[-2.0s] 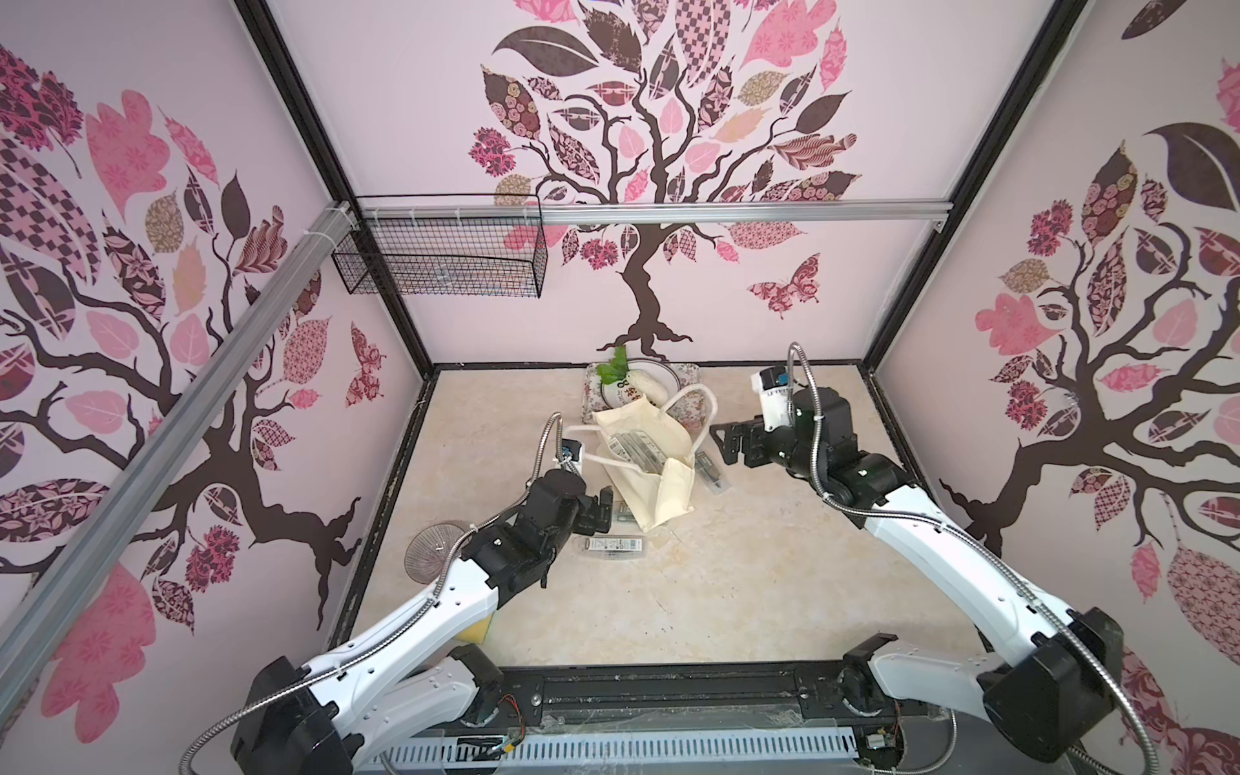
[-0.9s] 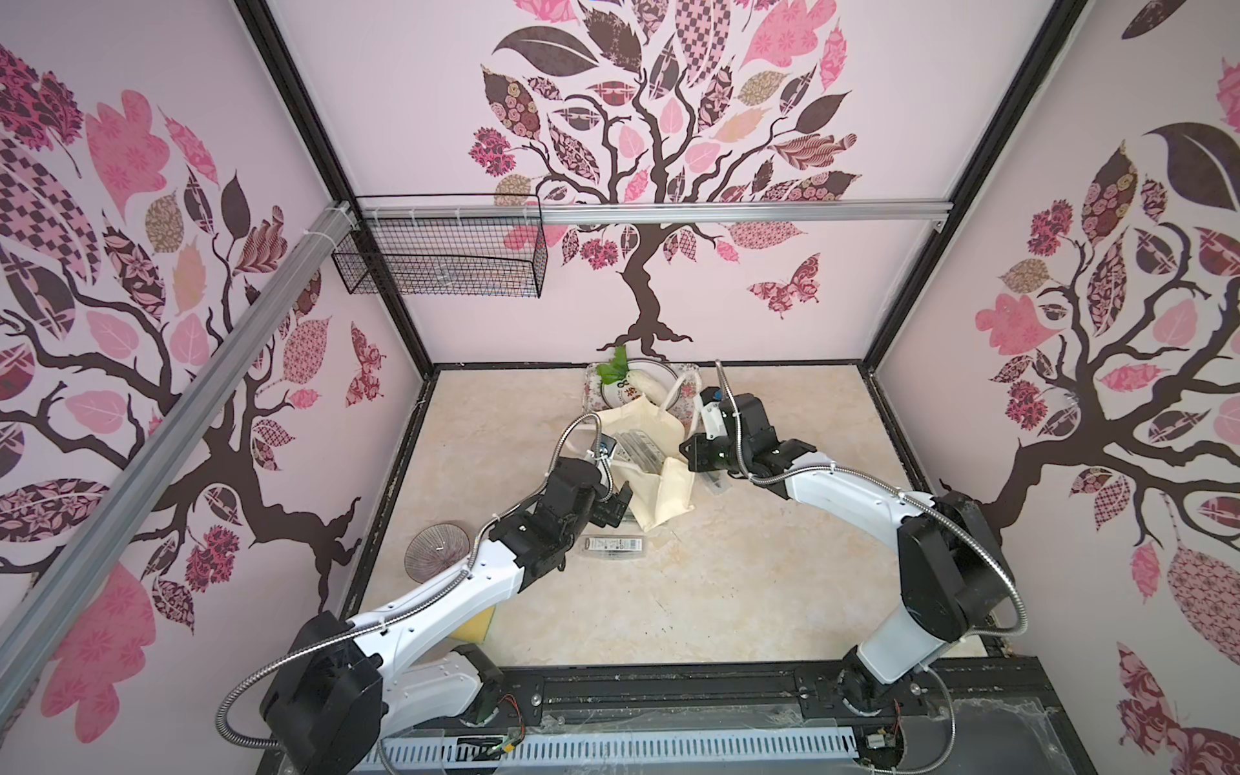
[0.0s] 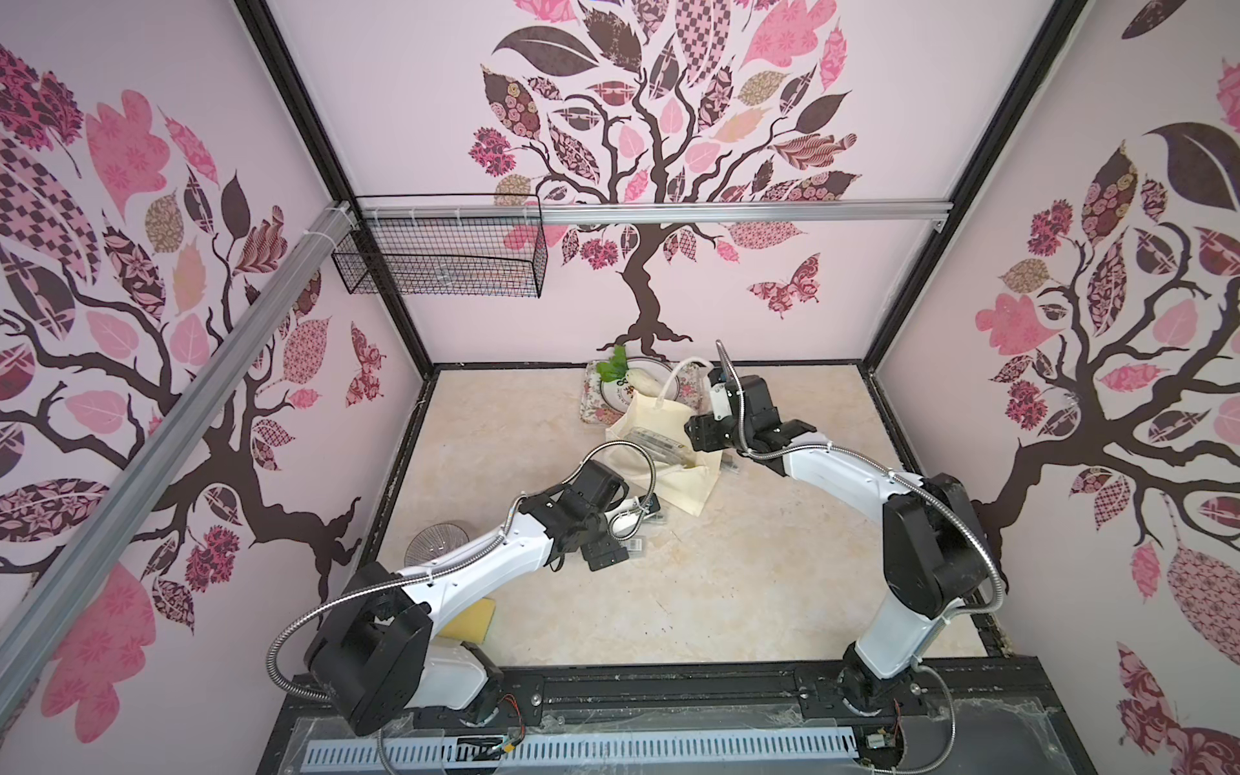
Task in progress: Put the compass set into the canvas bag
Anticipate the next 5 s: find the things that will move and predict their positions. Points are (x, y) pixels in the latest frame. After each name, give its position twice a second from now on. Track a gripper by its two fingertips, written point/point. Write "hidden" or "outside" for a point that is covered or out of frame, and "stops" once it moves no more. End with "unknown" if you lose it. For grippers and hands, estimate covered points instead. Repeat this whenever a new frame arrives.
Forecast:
clear compass case with white label: (614, 546) (614, 546) (614, 546) (622, 527) (637, 467) (643, 440) (647, 432) (649, 428) hidden hidden hidden
left gripper: (624, 560)/(620, 525) (614, 579)/(608, 537) (616, 568)/(612, 535) (614, 550)/(614, 515) (628, 488)/(630, 453) (635, 457)/(639, 424) (637, 449)/(643, 417) (637, 446)/(645, 415) (651, 463)/(661, 434) (657, 472)/(670, 437) (655, 461)/(667, 424)
right gripper: (686, 426)/(696, 448) (705, 405)/(717, 438) (723, 397)/(732, 436) (744, 395)/(750, 434) (769, 405)/(769, 438) (766, 419)/(766, 451) (764, 426)/(761, 457) (761, 432)/(758, 463) (758, 433)/(754, 464) stops

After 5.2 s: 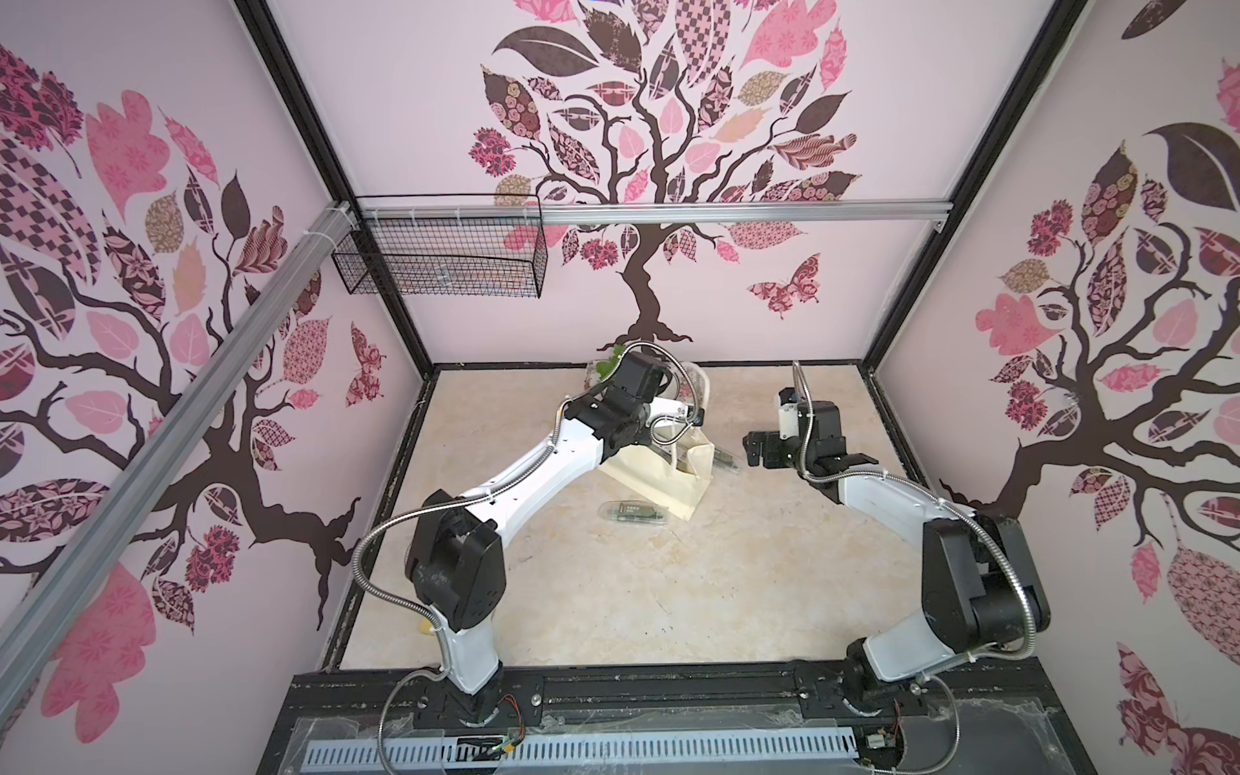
clear grey compass case: (719, 459) (719, 459) (719, 459) (719, 459) (721, 455) (736, 434) (761, 399) (713, 387) (678, 418) (666, 435) (666, 440)
left gripper: (653, 449)/(663, 413) (628, 438)/(612, 403) (624, 442)/(599, 418) (623, 444)/(592, 426) (624, 444)/(593, 426) (617, 445)/(586, 432) (610, 444)/(579, 436) (606, 440)/(577, 434) (608, 456)/(582, 441) (607, 486)/(588, 461) (604, 527)/(595, 490)
right gripper: (744, 436)/(750, 467) (734, 467)/(752, 492) (727, 467)/(747, 487) (719, 468)/(740, 483) (717, 466)/(736, 479) (735, 448)/(753, 451) (761, 420)/(777, 413) (715, 411)/(732, 403) (684, 435)/(699, 426) (674, 447)/(688, 437) (674, 449)/(688, 440)

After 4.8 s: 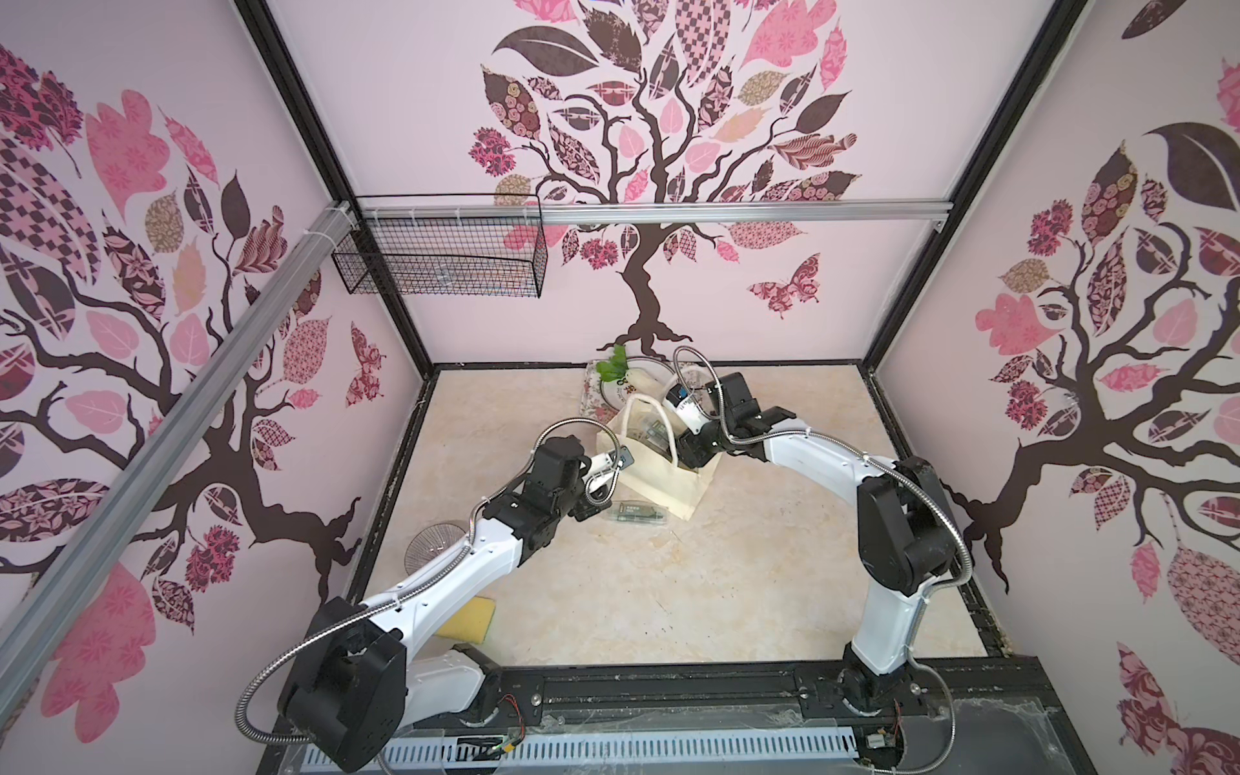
clear greenish compass case: (632, 512) (632, 512) (632, 512) (632, 512) (631, 509) (622, 488) (612, 477) (617, 445) (628, 417) (647, 412) (661, 440)
left gripper: (606, 506)/(591, 475) (612, 531)/(605, 493) (622, 535)/(619, 496) (627, 530)/(625, 497) (626, 521)/(625, 497) (616, 506)/(616, 477) (604, 496)/(606, 465) (608, 462)/(611, 432) (618, 431)/(623, 403) (632, 420)/(640, 395) (638, 442)/(648, 418)
right gripper: (674, 449)/(688, 440) (672, 448)/(690, 450) (689, 428)/(710, 455) (714, 408)/(732, 451) (730, 403)/(743, 450) (737, 404)/(748, 451) (742, 401)/(750, 448) (738, 405)/(749, 450) (736, 411)/(747, 454) (733, 418)/(745, 460) (730, 422)/(744, 463)

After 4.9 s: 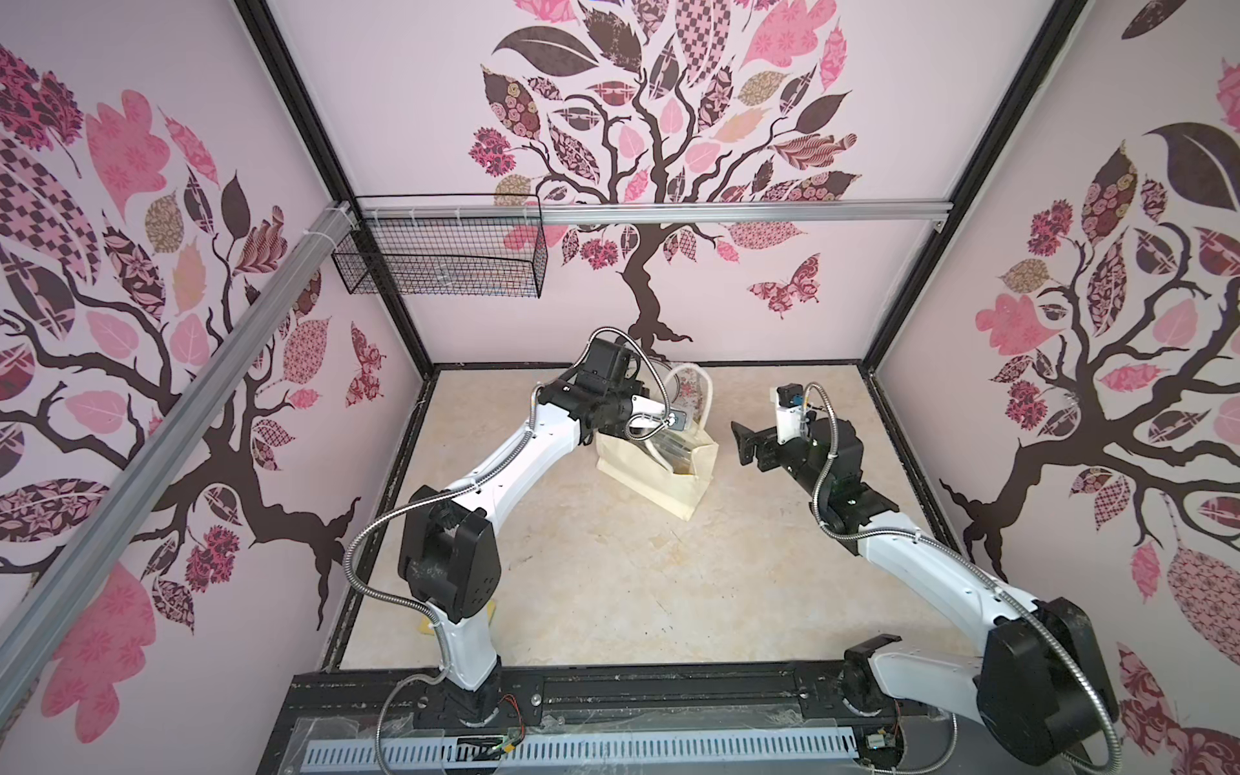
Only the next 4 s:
left gripper: (637, 438)/(647, 415) (639, 460)/(649, 433) (647, 465)/(658, 434) (647, 467)/(661, 430) (642, 442)/(653, 405) (616, 440)/(613, 403) (572, 479)/(557, 453) (556, 464)/(528, 459) (552, 459)/(523, 455)
right gripper: (730, 422)/(744, 463) (729, 422)/(742, 463) (728, 424)/(742, 465) (728, 424)/(742, 465) (732, 422)/(744, 465) (776, 424)/(777, 463) (790, 460)/(784, 493) stops

